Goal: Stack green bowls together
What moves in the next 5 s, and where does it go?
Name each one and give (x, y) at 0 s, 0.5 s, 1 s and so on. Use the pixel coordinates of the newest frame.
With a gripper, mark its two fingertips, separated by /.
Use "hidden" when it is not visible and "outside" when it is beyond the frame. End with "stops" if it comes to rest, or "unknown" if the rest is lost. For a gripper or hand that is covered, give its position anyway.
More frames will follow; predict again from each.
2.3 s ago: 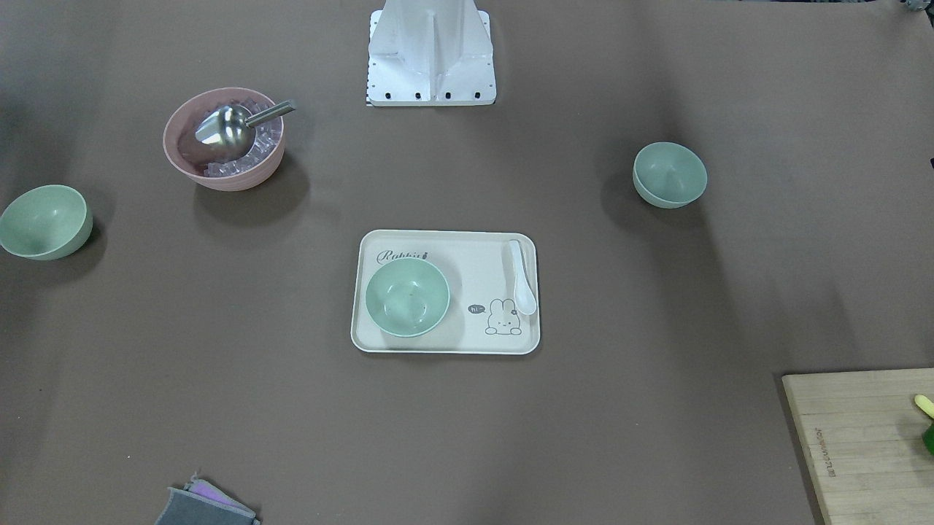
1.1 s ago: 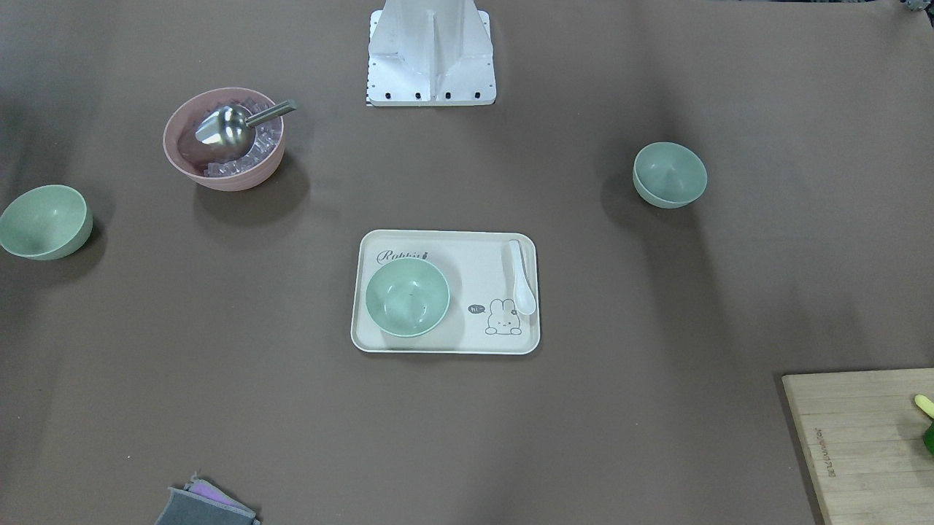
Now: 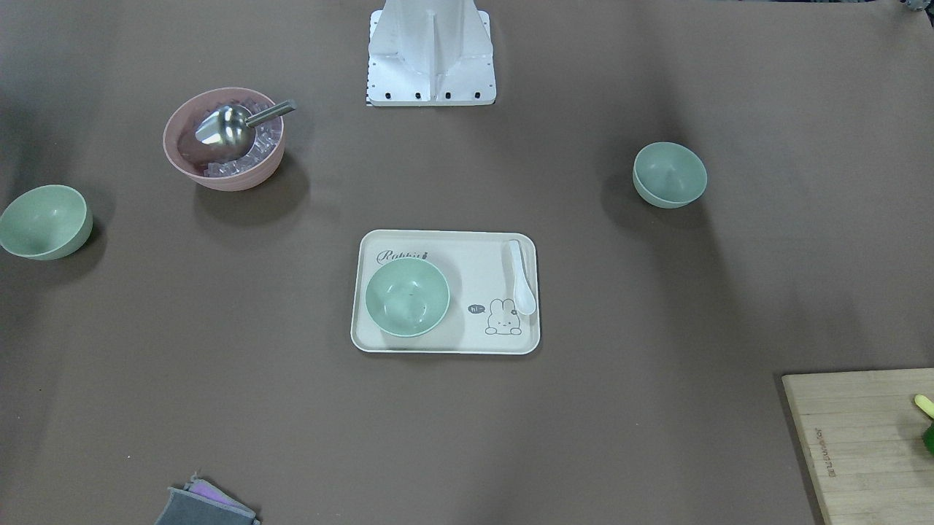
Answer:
green bowl: (670, 175) (670, 175) (670, 175) (670, 175) (670, 175) (670, 175) (670, 175) (659, 177) (637, 180) (572, 212) (496, 252)
robot's left gripper: outside outside outside outside/(897, 192) (855, 209)/(810, 205) (782, 207)/(736, 203) (732, 200)/(689, 194) (712, 194)/(685, 189) (680, 188)/(679, 188) (603, 196)/(602, 195) (526, 247)/(525, 247)
robot's right gripper: outside outside outside (13, 246)/outside (95, 262)/(30, 268) (73, 245)/(10, 249) (54, 234)/outside (43, 234)/outside (18, 227)/outside outside (3, 220)/outside

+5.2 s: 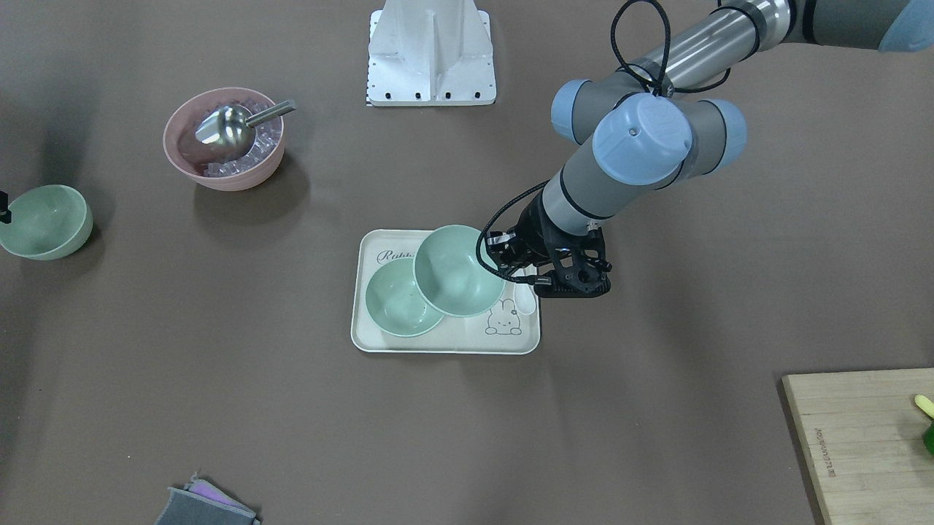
green bowl: (458, 271) (435, 309) (421, 317) (413, 302) (408, 292) stops
green bowl: (45, 223) (45, 223) (45, 223) (45, 223) (46, 223) (48, 222) (52, 226) (55, 230) (56, 232) (61, 235) (96, 247)
robot's left gripper: (505, 270)/(503, 270) (484, 311)/(482, 311) (457, 311)/(455, 311) (457, 292)/(455, 292) (457, 281)/(438, 282) (470, 272)/(417, 275) (478, 270)/(421, 271) (486, 267)/(430, 268) (490, 263)/(435, 264) (491, 259)/(435, 259) (546, 245)/(493, 243)
robot's right gripper: (14, 219)/outside (29, 227)/outside (33, 229)/outside (34, 229)/outside (34, 229)/outside (30, 231)/(0, 236) (17, 234)/(16, 234) (23, 237)/(17, 238) (33, 236)/outside (22, 242)/(20, 243) (44, 252)/(42, 253)

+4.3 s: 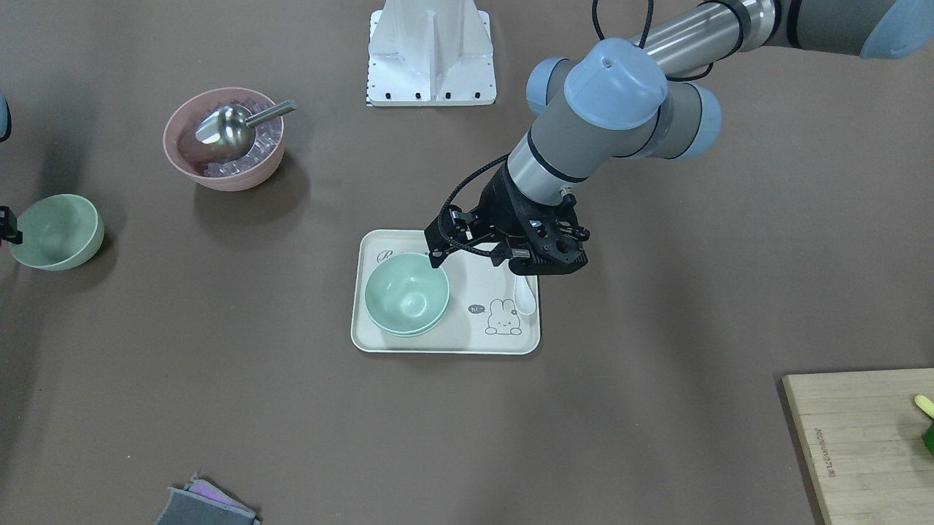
green bowl: (55, 232) (66, 238) (136, 258) (215, 279) (283, 287) (343, 287) (400, 287) stops
robot's left gripper: (491, 261)/(436, 261) (500, 256)/(445, 256) (605, 233)/(554, 228) (716, 230)/(665, 220) (805, 223)/(752, 210) (819, 224)/(765, 211) (821, 225)/(767, 212) (825, 224)/(771, 212) (851, 220)/(796, 209) outside/(892, 193) outside
robot's right gripper: (30, 238)/(3, 242) (31, 243)/(28, 244) (66, 272)/(64, 272) (155, 290)/(152, 291) (289, 285)/(286, 285) (350, 293)/(348, 293) (365, 286)/(362, 286) (377, 283)/(355, 282) (272, 303)/(220, 300) (12, 288)/outside outside

